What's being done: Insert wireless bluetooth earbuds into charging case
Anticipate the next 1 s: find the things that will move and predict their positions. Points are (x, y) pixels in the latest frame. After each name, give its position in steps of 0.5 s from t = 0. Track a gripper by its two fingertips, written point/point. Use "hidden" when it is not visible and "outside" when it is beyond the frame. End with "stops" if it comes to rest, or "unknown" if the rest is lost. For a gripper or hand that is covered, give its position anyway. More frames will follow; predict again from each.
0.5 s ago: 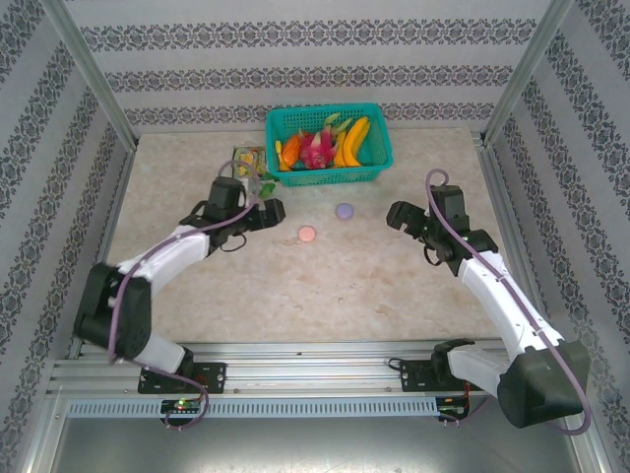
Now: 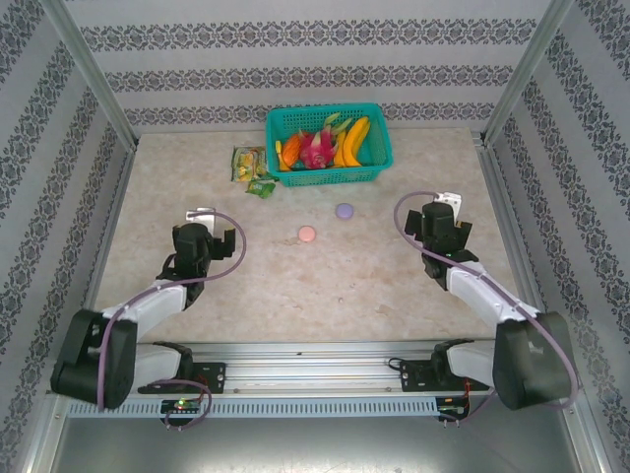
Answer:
robot's right gripper: (420, 212)/(455, 221) (411, 227)/(445, 229) (411, 213)/(444, 214)

